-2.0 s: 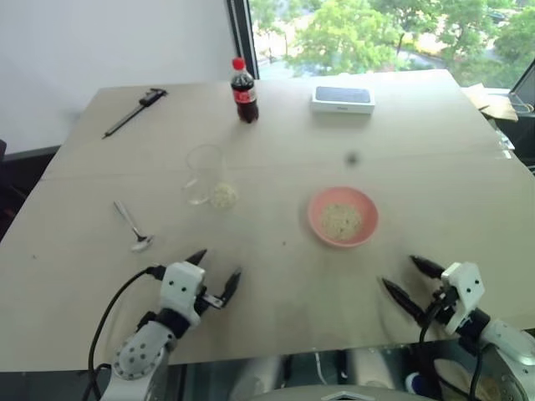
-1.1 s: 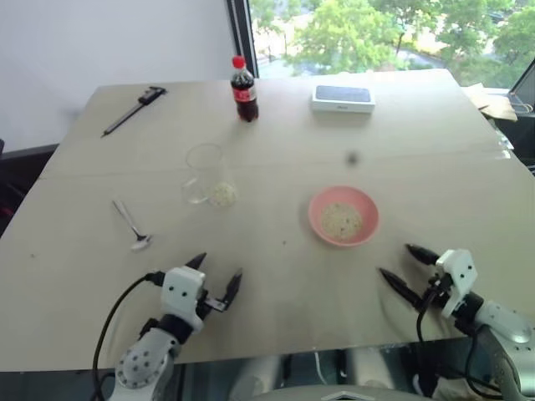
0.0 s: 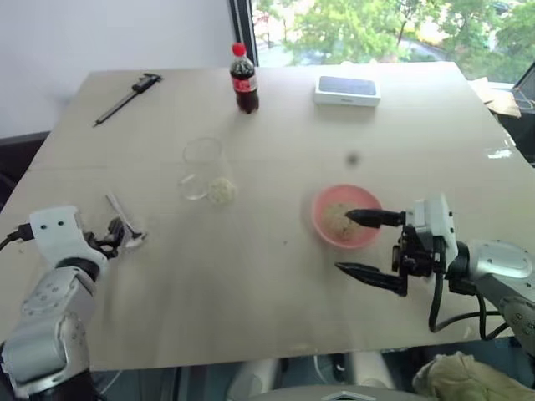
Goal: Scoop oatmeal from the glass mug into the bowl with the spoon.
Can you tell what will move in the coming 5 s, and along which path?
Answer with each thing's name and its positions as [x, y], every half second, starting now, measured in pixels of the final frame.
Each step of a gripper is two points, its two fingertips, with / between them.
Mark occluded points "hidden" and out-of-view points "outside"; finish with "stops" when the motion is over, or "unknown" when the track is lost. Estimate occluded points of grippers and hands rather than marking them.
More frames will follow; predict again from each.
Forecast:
metal spoon: [127, 222] [123, 223] [119, 221] [113, 183] [108, 134] [273, 179] [291, 192] [294, 190] [300, 182] [301, 179] [302, 179]
glass mug: [208, 171] [204, 171] [200, 173] [202, 173] [204, 173] [200, 173] [199, 174] [195, 175] [195, 175] [193, 175] [194, 183]
left gripper: [84, 221]/[119, 218] [105, 221]/[138, 216] [118, 225]/[125, 225] [110, 187]/[117, 187] [104, 137]/[112, 137] [269, 176]/[274, 180] [288, 192]/[290, 196] [261, 187]/[274, 195] [151, 169]/[204, 187] [136, 185]/[186, 193] [153, 182]/[167, 185]
right gripper: [334, 264]/[344, 215] [329, 256]/[340, 206] [326, 256]/[339, 206] [321, 230]/[335, 185] [314, 198]/[330, 160] [286, 158]/[304, 147] [280, 170]/[289, 163] [294, 163]/[297, 161] [306, 154]/[309, 151] stops

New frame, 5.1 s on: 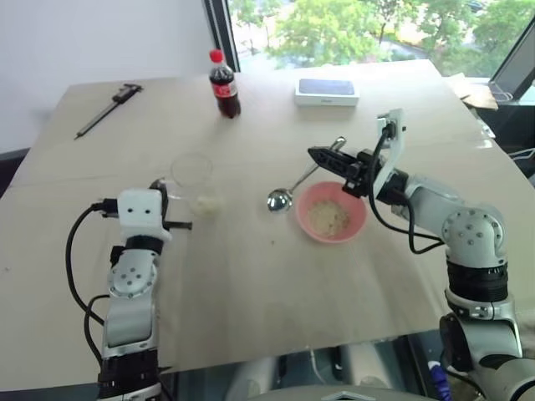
metal spoon: [303, 179] [292, 156] [273, 140] [265, 169] [268, 174] [290, 161] [311, 147] [321, 137] [332, 136] [342, 142] [357, 161]
glass mug: [195, 185] [211, 179] [242, 174] [256, 175] [261, 176] [270, 173] [278, 170] [281, 170] [281, 170] [281, 170] [274, 169]
left gripper: [158, 180]/[163, 183] [177, 168]/[181, 171] [215, 150]/[218, 154] [233, 148]/[235, 153] [239, 149]/[242, 153] [249, 146]/[252, 150] [259, 143]/[262, 147] [262, 142]/[264, 146] [262, 142]/[264, 146] [260, 142]/[263, 147] [250, 145]/[252, 149]
right gripper: [308, 150]/[310, 148] [296, 126]/[299, 124] [270, 115]/[273, 110] [254, 154]/[257, 148] [261, 160]/[263, 154] [292, 141]/[295, 136] [324, 122]/[328, 119] [338, 113]/[342, 110] [353, 113]/[356, 109] [363, 119]/[366, 116] [373, 138]/[375, 135]

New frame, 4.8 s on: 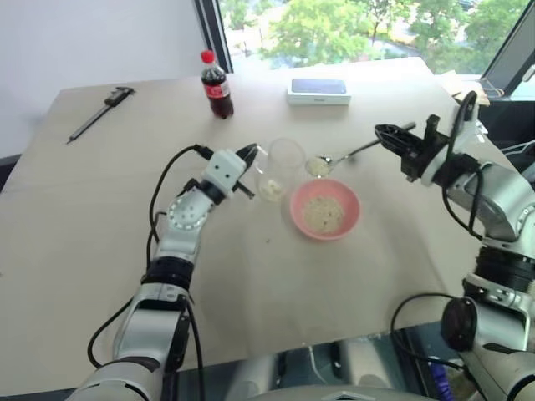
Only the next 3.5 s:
metal spoon: [354, 152] [362, 174] [352, 176] [330, 100] [285, 150] [267, 181] stops
glass mug: [278, 170] [268, 168] [268, 171] [267, 173] [263, 177] [258, 177] [262, 178] [263, 178]
left gripper: [255, 144]/[257, 148] [242, 148]/[245, 151] [240, 153]/[244, 156] [237, 158]/[241, 161] [234, 163]/[239, 166] [230, 164]/[242, 169] [211, 189]/[232, 199] [200, 208]/[227, 218]
right gripper: [374, 129]/[377, 126] [370, 150]/[373, 148] [347, 157]/[351, 152] [337, 67]/[340, 63] [284, 121]/[288, 119] [299, 97]/[307, 94] [346, 134]/[364, 127] [369, 165]/[392, 156]

